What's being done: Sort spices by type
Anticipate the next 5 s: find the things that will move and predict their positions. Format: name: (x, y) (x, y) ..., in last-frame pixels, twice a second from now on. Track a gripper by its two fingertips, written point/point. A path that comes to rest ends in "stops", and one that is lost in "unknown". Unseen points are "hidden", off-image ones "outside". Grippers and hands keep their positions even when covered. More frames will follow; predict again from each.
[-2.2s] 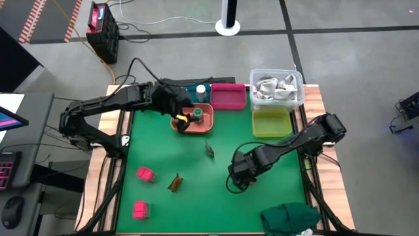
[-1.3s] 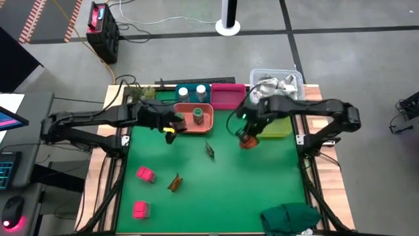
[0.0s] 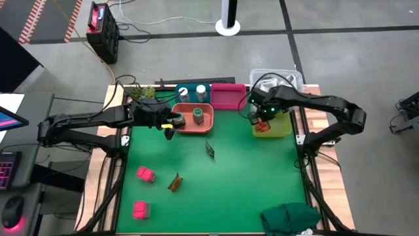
dark green spice packet: (209, 149) (209, 149) (209, 149) (209, 149) hidden hidden hidden hidden hidden hidden (263, 118)
robot's left gripper: (181, 116)/(185, 123) (182, 117)/(185, 124) (181, 119)/(184, 127) (179, 121)/(182, 129) (175, 128)/(177, 135) (174, 127)/(176, 135) (173, 126)/(175, 134) (171, 123)/(174, 131) stops
robot's right gripper: (262, 120)/(263, 119) (258, 122)/(263, 121) (255, 117)/(264, 114) (223, 132)/(231, 127) (205, 145)/(212, 138) (205, 146)/(211, 139) (213, 143)/(213, 142) (238, 129)/(238, 129) (269, 122)/(269, 122) (284, 123)/(284, 123) (275, 111)/(276, 111)

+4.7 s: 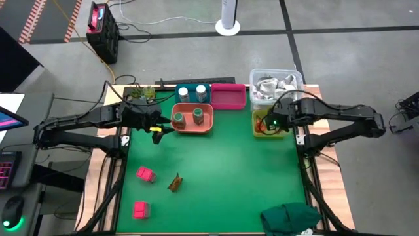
dark green spice packet: hidden (263, 118) (264, 123) (266, 124) (268, 124) hidden hidden hidden hidden (270, 124) (270, 124)
brown spice packet: (175, 183) (175, 183) (175, 183) (175, 183) (175, 183) (175, 183) (175, 183) (181, 179) (191, 172) (197, 168) hidden
robot's left gripper: (172, 122)/(175, 129) (171, 121)/(175, 129) (171, 120)/(175, 127) (171, 120)/(175, 127) (172, 125)/(174, 132) (169, 153)/(169, 159) (169, 168)/(171, 176) (173, 173)/(178, 180) (186, 176)/(186, 177) (208, 149)/(208, 149) (211, 141)/(211, 141)
robot's right gripper: (281, 119)/(282, 119) (271, 115)/(272, 115) (270, 121)/(271, 121) (268, 123)/(273, 122) (267, 121)/(276, 118) (256, 121)/(265, 117) (240, 137)/(248, 131) (240, 151)/(248, 143) (245, 160)/(252, 151) (255, 158)/(262, 149) (248, 148)/(256, 142)

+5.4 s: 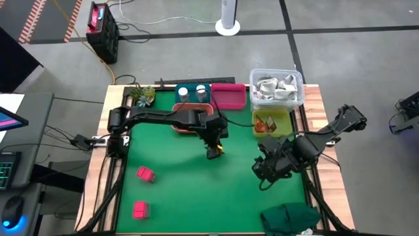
brown spice packet: hidden hidden (213, 157) (214, 157) (220, 158) (225, 158) (238, 153) (260, 137) (283, 122) (289, 118) (283, 120)
robot's left gripper: (221, 149)/(221, 149) (221, 153)/(221, 158) (214, 126)/(216, 134) (191, 122)/(194, 129) (182, 117)/(185, 123) stops
robot's right gripper: (256, 158)/(263, 151) (260, 158)/(267, 150) (248, 163)/(254, 154) (225, 157)/(227, 145) (210, 158)/(212, 146) (212, 160)/(212, 156) (248, 157)/(248, 157) (284, 145)/(285, 145) (293, 123)/(294, 123) (288, 116)/(288, 116) (283, 121)/(284, 121)

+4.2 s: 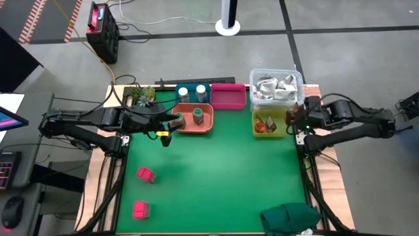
brown spice packet: (292, 116) (286, 119) (280, 122) (274, 124) (267, 125) stops
robot's left gripper: (180, 117)/(183, 124) (180, 117)/(183, 124) (180, 117)/(183, 124) (180, 119)/(183, 126) (180, 120)/(183, 127) (173, 132)/(175, 139) (159, 156)/(159, 164) (149, 166)/(147, 179) (148, 167)/(144, 181) (147, 166)/(143, 180) (152, 169)/(150, 178)
robot's right gripper: (295, 114)/(295, 114) (285, 120)/(285, 120) (281, 122)/(283, 122) (279, 123)/(288, 122) (280, 125)/(289, 122) (271, 127)/(279, 123) (250, 140)/(257, 135) (246, 140)/(253, 134) stops

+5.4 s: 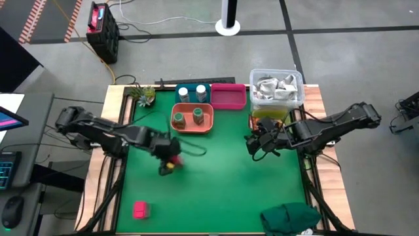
spice jar with pink lid: (175, 161) (207, 149) (211, 152) (211, 152) (211, 152) (211, 152) (211, 152) (211, 152) (211, 152) (209, 138) (213, 97)
robot's left gripper: (172, 155)/(173, 164) (206, 142)/(207, 151) (213, 144)/(212, 156) (203, 127)/(205, 140) (185, 118)/(191, 130) (179, 117)/(185, 128) (177, 118)/(183, 130) (177, 116)/(183, 128) (176, 116)/(182, 127) (171, 109)/(179, 120) (172, 103)/(181, 113)
robot's right gripper: (244, 137)/(251, 132) (253, 140)/(260, 136) (258, 142)/(266, 138) (244, 148)/(250, 141) (220, 155)/(224, 146) (207, 151)/(209, 140) (209, 154)/(212, 139) (209, 158)/(211, 143) (211, 159)/(213, 148) (210, 146)/(214, 139) (211, 103)/(217, 97)

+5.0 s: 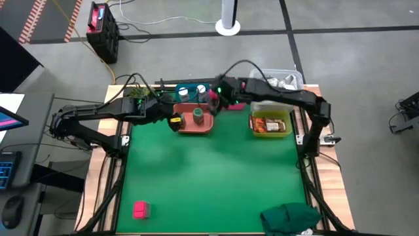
robot's left gripper: (172, 103)/(181, 113) (173, 99)/(184, 107) (174, 101)/(185, 110) (175, 101)/(184, 111) (174, 100)/(184, 110) (174, 101)/(183, 111) (173, 116)/(177, 129) (156, 144)/(160, 155) (142, 170)/(147, 182) (132, 194)/(143, 201) (133, 207)/(145, 215)
robot's right gripper: (211, 103)/(217, 97) (214, 90)/(222, 88) (213, 95)/(222, 94) (213, 96)/(222, 95) (214, 99)/(223, 97) (211, 100)/(222, 98) (212, 92)/(223, 88) (224, 117)/(233, 106) (226, 135)/(232, 123) (224, 147)/(233, 134) (224, 150)/(232, 138)

